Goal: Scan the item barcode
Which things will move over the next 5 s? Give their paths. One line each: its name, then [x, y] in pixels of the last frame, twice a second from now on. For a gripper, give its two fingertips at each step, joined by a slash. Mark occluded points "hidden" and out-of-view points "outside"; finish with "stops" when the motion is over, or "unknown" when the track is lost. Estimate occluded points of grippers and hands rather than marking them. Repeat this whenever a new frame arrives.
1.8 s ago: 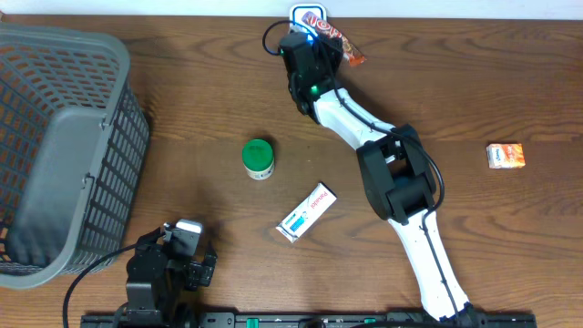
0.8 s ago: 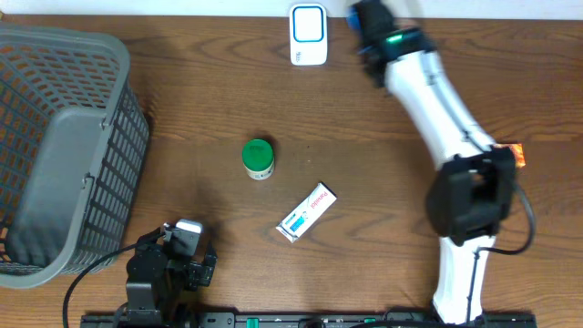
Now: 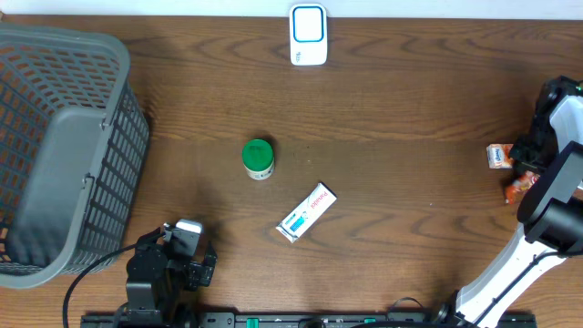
white and blue medicine box: [306, 212] [306, 212] [306, 212] [306, 212] [306, 212] [310, 217] [315, 219] [318, 219] stops
robot's right gripper: [528, 174]/[541, 179] [509, 111]/[554, 135] [387, 127]/[428, 153] [299, 180]/[335, 206] [304, 200]/[334, 225] [309, 205]/[324, 213] [304, 216]/[338, 203] [308, 226]/[335, 199] [293, 220]/[329, 209] [299, 215]/[329, 208] [299, 217]/[328, 210]

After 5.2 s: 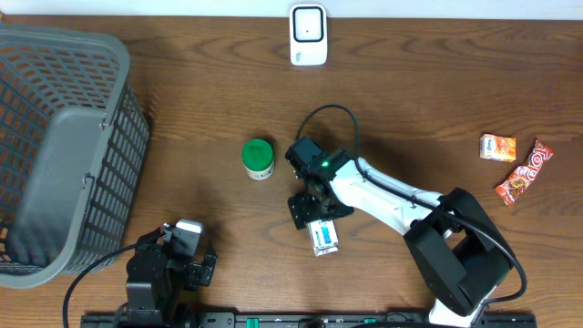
white and blue medicine box: [320, 223] [313, 227] [299, 235] [309, 232] [320, 229] [316, 205] [312, 182] [312, 143] [326, 87] [354, 39] [345, 21]
robot's right gripper: [299, 224]/[331, 216] [310, 226]/[325, 221] [295, 235]/[306, 232] [317, 246]/[327, 246] [318, 227]/[325, 228] [312, 210]/[314, 213] [310, 194]/[314, 196] [309, 145]/[314, 150] [317, 75]/[324, 80] [352, 33]/[364, 33] [347, 17]/[361, 11]

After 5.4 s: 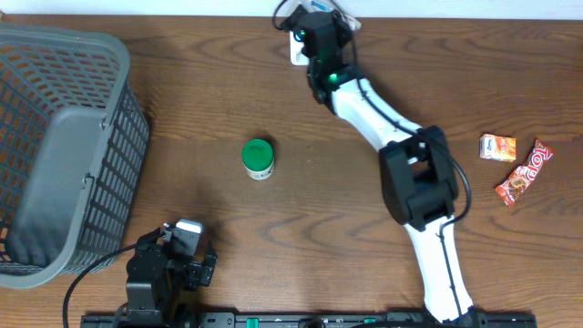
white and blue medicine box: [330, 13] [310, 18] [305, 23] [330, 35] [426, 98] [540, 173] [539, 184] stops
robot's right gripper: [324, 22]/[332, 13] [310, 26]/[312, 16] [306, 28]/[306, 18] [317, 40]/[318, 29] [495, 68]/[509, 59] [538, 165]/[552, 170] [508, 120]/[544, 145] [308, 75]/[350, 81] [245, 129]/[289, 132] [236, 138]/[279, 143] [242, 161]/[279, 162]

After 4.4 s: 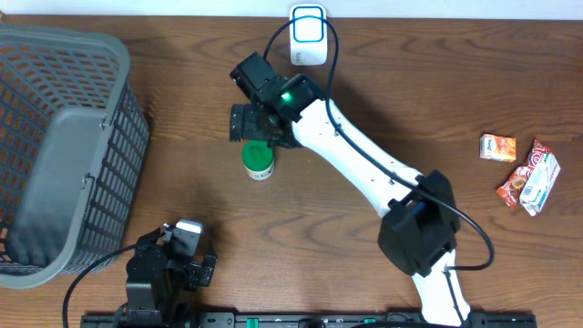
white jar with green lid: [258, 159] [258, 159] [261, 162] [265, 163] [266, 162] [270, 163] [280, 171] [279, 164] [278, 163] [274, 164] [275, 144]
robot's right gripper: [237, 132]/[281, 137] [241, 159]/[279, 160] [244, 167]/[281, 165] [250, 175]/[284, 166] [249, 172]/[283, 161] [262, 175]/[286, 168] [269, 185]/[295, 177] [261, 172]/[286, 170] [258, 170]/[283, 170] [255, 170]/[280, 171] [249, 154]/[272, 152]

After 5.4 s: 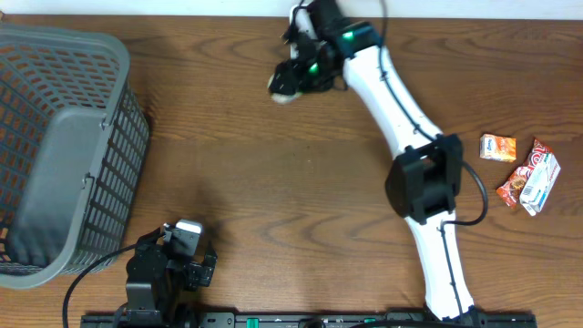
white jar with green lid: [290, 85] [309, 80] [318, 77] [313, 79] [313, 82] [315, 81] [314, 81] [312, 80] [314, 88] [329, 121] [330, 133]
robot's right gripper: [273, 88]/[295, 85] [294, 26]/[318, 22] [296, 49]/[324, 45] [302, 70]/[336, 73] [296, 73]/[330, 84] [313, 69]/[347, 82] [305, 53]/[336, 79] [297, 70]/[318, 91] [302, 84]/[321, 97] [325, 130]/[347, 123] [325, 147]/[356, 123]

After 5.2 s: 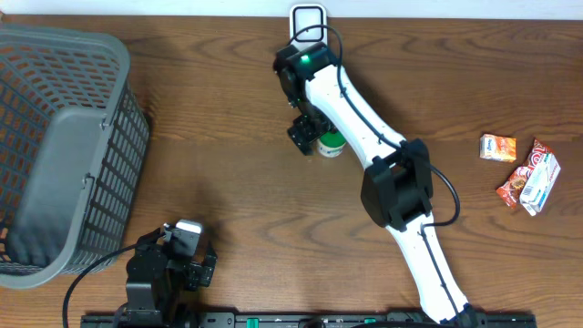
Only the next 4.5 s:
white jar with green lid: [331, 138] [329, 143] [328, 143] [328, 143] [329, 145] [329, 148] [328, 148] [326, 139] [325, 117] [327, 83]
robot's right gripper: [312, 151]/[347, 128] [296, 142]/[340, 147] [307, 125]/[338, 152] [311, 134]/[336, 160] [322, 136]/[345, 160] [323, 141]/[342, 161] [315, 147]/[337, 158] [307, 136]/[329, 145] [305, 119]/[327, 126] [310, 77]/[334, 78]

